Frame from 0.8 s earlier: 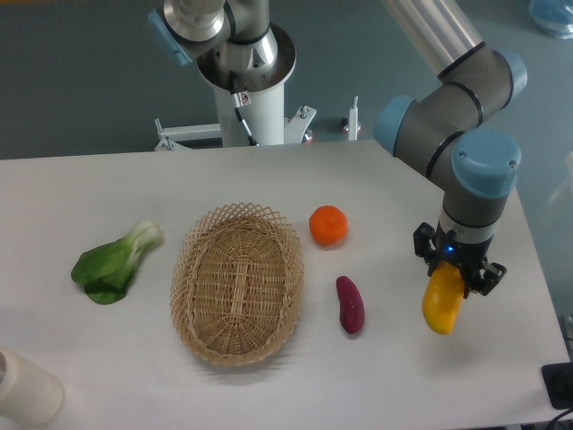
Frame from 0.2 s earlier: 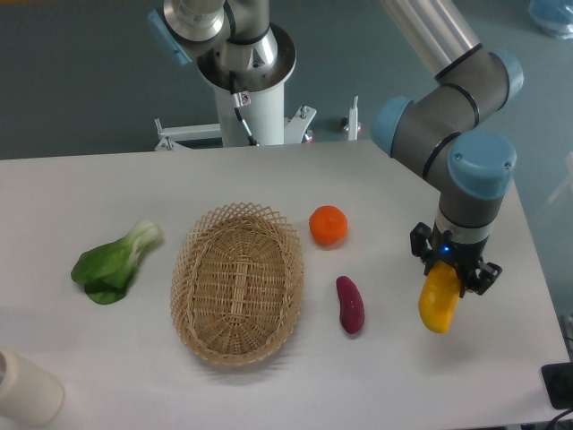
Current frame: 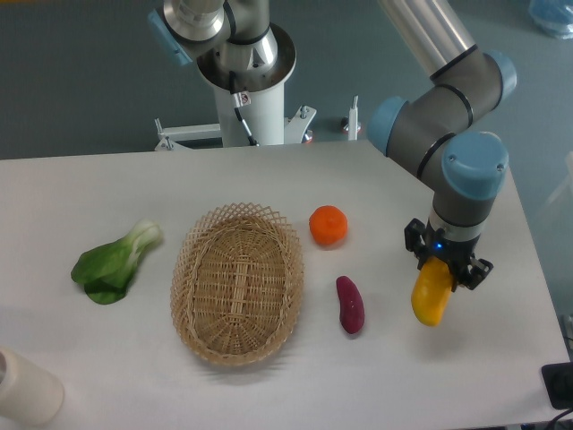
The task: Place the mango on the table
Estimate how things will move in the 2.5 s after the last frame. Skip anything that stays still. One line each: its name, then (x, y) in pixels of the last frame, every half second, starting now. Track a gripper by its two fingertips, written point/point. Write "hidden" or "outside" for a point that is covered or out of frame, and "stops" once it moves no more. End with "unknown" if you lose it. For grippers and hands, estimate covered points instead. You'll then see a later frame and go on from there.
yellow mango: (432, 290) (401, 243) (383, 234) (377, 231) stops
gripper: (448, 286)/(432, 276) (419, 240)/(408, 228) (397, 230)/(385, 214) (401, 235)/(376, 203) (411, 236)/(384, 203) (456, 259)/(421, 225)

